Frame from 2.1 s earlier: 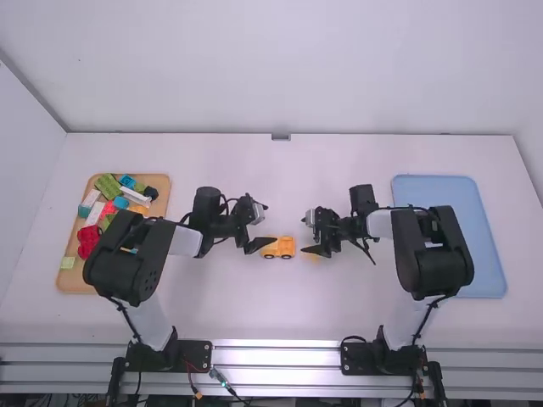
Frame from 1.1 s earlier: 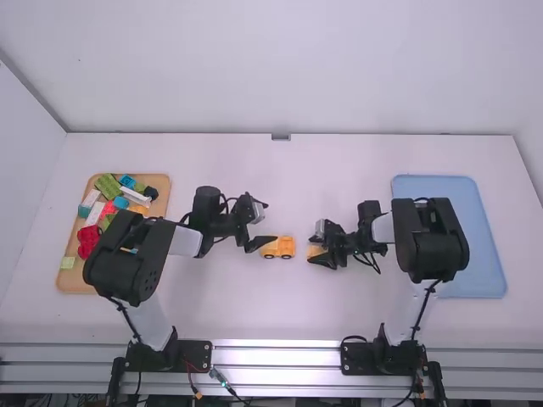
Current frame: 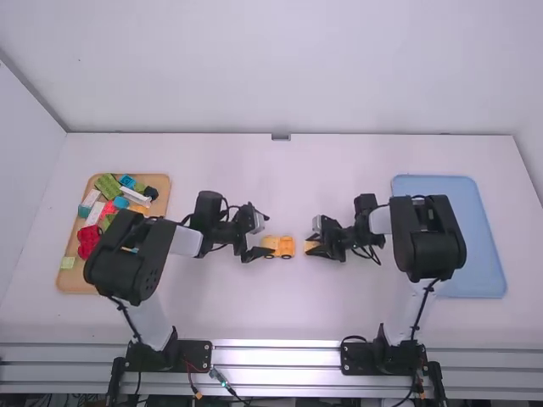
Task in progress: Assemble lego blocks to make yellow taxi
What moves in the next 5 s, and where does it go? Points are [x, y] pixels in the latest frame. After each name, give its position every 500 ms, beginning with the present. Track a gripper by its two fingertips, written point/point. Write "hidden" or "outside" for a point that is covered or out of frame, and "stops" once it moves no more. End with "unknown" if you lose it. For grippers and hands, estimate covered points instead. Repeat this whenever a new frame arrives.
yellow lego brick: [312, 246] [304, 243] [296, 241] [289, 238] [283, 235] stops
robot's left gripper: [269, 219]/[274, 250] [273, 229]/[276, 260] [280, 233]/[280, 255] stops
robot's right gripper: [307, 252]/[306, 243] [297, 245]/[296, 235] [289, 249]/[288, 239] [281, 246]/[281, 236] [280, 241]/[280, 231] [281, 244]/[281, 235] [282, 244]/[282, 234] [281, 243]/[282, 233] [280, 244]/[281, 234] [279, 250]/[279, 229] [285, 234]/[285, 232]

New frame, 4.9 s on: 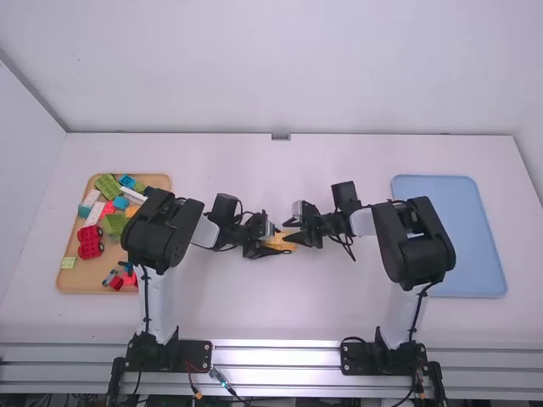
robot's left gripper: [280, 233]/[280, 252] [280, 233]/[280, 251] [280, 233]/[280, 252] [280, 233]/[281, 251] [280, 233]/[281, 251] [280, 231]/[281, 251] [279, 223]/[282, 251] [260, 209]/[270, 234] [212, 158]/[245, 167] [154, 154]/[189, 144] [106, 185]/[131, 160]
robot's right gripper: [283, 238]/[283, 225] [284, 237]/[284, 237] [282, 238]/[282, 238] [283, 239]/[283, 239] [282, 236]/[282, 236] [286, 234]/[291, 202] [287, 231]/[294, 200] [287, 229]/[294, 198] [287, 226]/[295, 195] [287, 225]/[294, 193] [287, 216]/[299, 187]

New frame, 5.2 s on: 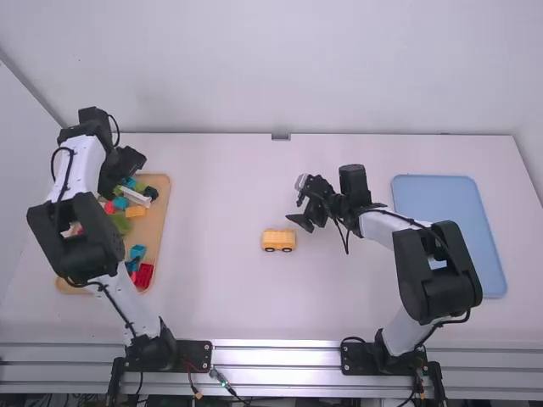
long white lego brick: [135, 197] [135, 197] [135, 197] [135, 199] [134, 202] [133, 204] stops
robot's left gripper: [115, 194]/[138, 168] [119, 203]/[137, 175] [119, 216]/[131, 190] [125, 218]/[135, 193] [130, 221]/[138, 198] [122, 213]/[131, 188] [122, 218]/[131, 199] [127, 223]/[136, 204] [129, 224]/[138, 205] [122, 217]/[132, 200] [124, 224]/[133, 209]

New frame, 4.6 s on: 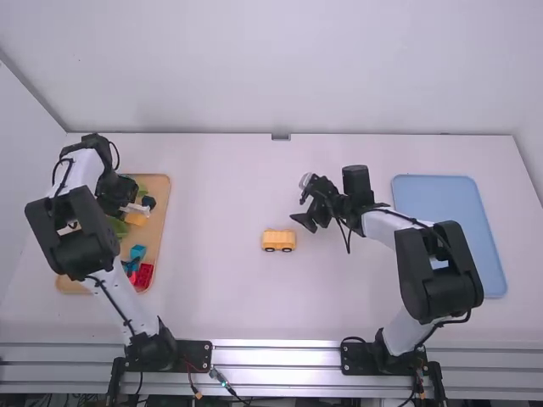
orange-yellow lego brick: [136, 218] [136, 218] [137, 219] [137, 220] [135, 216] [132, 209] hidden hidden [237, 236] [244, 245] [245, 239]
robot's left gripper: [122, 219]/[132, 203] [125, 226]/[134, 210] [131, 227]/[141, 211] [134, 226]/[140, 216] [132, 223]/[138, 215] [127, 215]/[134, 208] [167, 190]/[177, 186] [213, 212]/[221, 217] [233, 232]/[233, 241] [241, 239]/[240, 248] [242, 234]/[242, 243]

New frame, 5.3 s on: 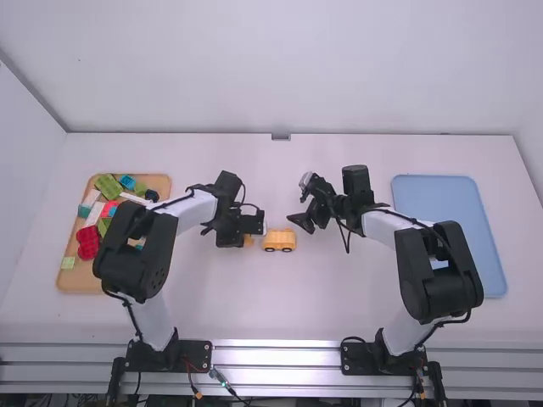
robot's left gripper: [241, 236]/[241, 245] [240, 225]/[240, 255] [241, 211]/[249, 240] [241, 211]/[245, 239] [245, 215]/[246, 245] [241, 218]/[246, 247] [243, 223]/[248, 251] [244, 226]/[247, 248] stops
robot's right gripper: [288, 217]/[301, 190] [288, 217]/[301, 190] [287, 213]/[301, 186] [287, 212]/[301, 185] [284, 236]/[288, 204] [284, 247]/[287, 214] [282, 252]/[285, 219] [282, 248]/[285, 215] [282, 248]/[286, 215] [282, 252]/[286, 219] [279, 255]/[283, 223]

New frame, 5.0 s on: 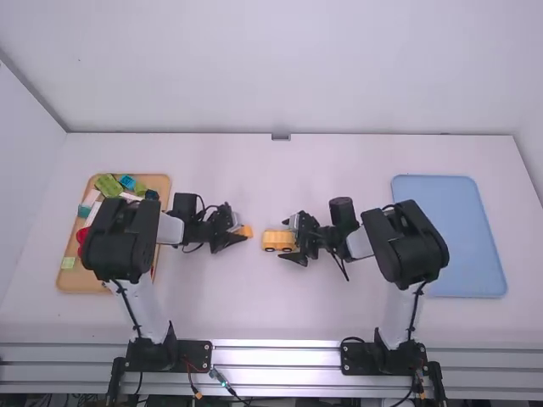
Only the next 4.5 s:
orange-yellow lego brick: [243, 232] [247, 231] [252, 229] [265, 231] [272, 233] [276, 235] [279, 237] stops
robot's left gripper: [244, 229]/[246, 237] [250, 228]/[252, 237] [253, 224]/[255, 233] [270, 228]/[271, 238] [273, 233]/[273, 242] [278, 231]/[278, 241] [282, 233]/[282, 242] stops

